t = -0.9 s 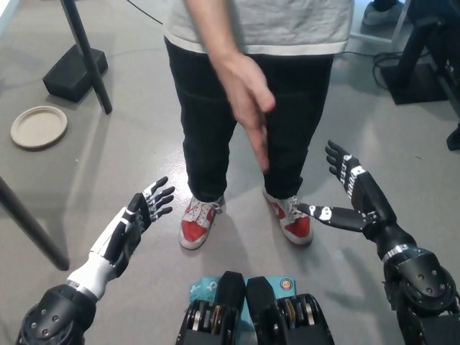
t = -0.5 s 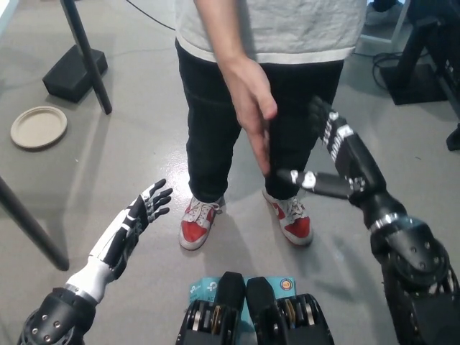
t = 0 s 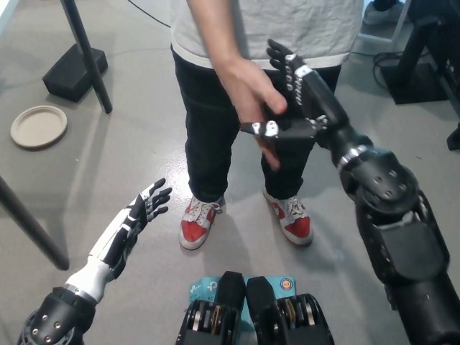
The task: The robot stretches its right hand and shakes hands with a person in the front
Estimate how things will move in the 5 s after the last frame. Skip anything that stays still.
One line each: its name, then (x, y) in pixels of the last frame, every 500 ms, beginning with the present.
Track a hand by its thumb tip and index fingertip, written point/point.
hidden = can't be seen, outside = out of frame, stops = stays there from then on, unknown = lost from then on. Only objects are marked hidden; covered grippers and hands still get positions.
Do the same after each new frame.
right robot hand: (241, 128)/(269, 41) (229, 129)/(252, 72) (227, 109)/(248, 76) (241, 93)/(253, 69) (253, 92)/(270, 63) (254, 106)/(268, 73) (247, 103)/(265, 68) (257, 91)/(279, 54) (262, 98)/(274, 62) (250, 112)/(260, 69) (245, 146)/(260, 72)
human hand: (282, 109)/(277, 167) (315, 78)/(293, 130) (292, 86)/(283, 132) (305, 81)/(292, 127) (327, 80)/(312, 127) (322, 88)/(305, 133) (324, 83)/(307, 129) (351, 74)/(328, 125) (333, 73)/(318, 122) (311, 74)/(299, 121) (289, 49)/(289, 134)

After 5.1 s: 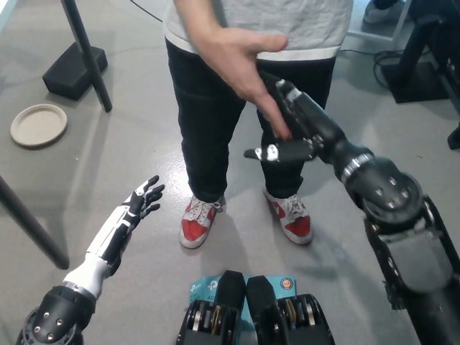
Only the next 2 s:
left robot hand: (134, 193)/(158, 177) (135, 195)/(158, 179) (135, 200)/(158, 184) stops
right robot hand: (245, 154)/(260, 73) (323, 173)/(361, 94) (328, 208)/(365, 153) (320, 220)/(352, 158) (314, 229)/(341, 166)
human hand: (285, 42)/(287, 137) (197, 88)/(194, 126) (182, 68)/(174, 82) outside outside

